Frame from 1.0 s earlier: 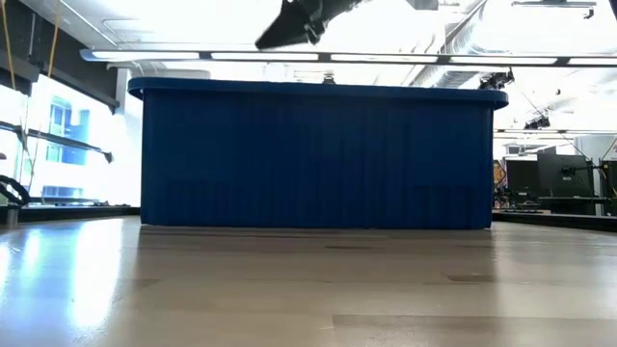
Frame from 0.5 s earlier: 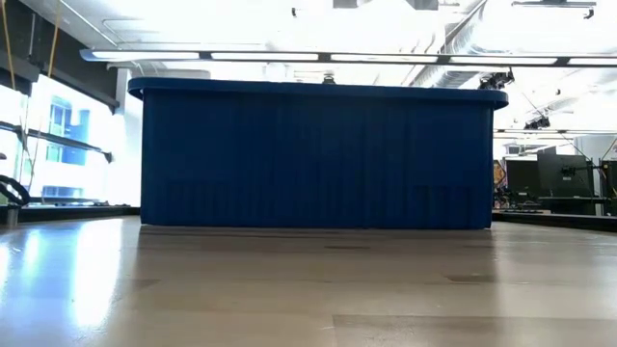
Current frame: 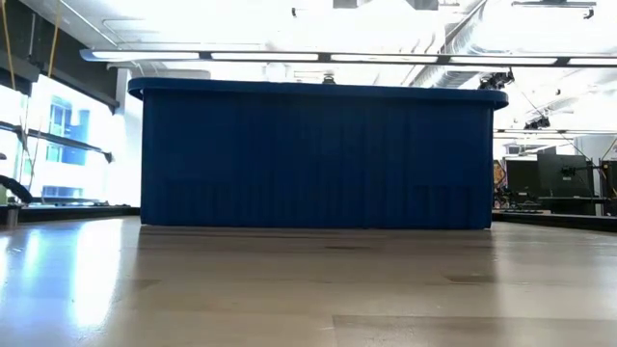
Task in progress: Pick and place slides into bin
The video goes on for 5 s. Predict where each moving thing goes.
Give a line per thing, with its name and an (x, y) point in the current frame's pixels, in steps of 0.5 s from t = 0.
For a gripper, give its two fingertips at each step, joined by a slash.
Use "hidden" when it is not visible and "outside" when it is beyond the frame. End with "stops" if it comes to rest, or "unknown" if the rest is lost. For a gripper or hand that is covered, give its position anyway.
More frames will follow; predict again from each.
robot's left gripper: outside outside outside outside (141, 9)/outside outside outside outside outside stops
robot's right gripper: outside outside outside outside (537, 22)/(537, 22) (531, 30)/(531, 30) (535, 37)/(535, 37) (540, 34)/(540, 34) (542, 31)/(542, 31) (538, 45)/(537, 45) (538, 45)/(538, 45)

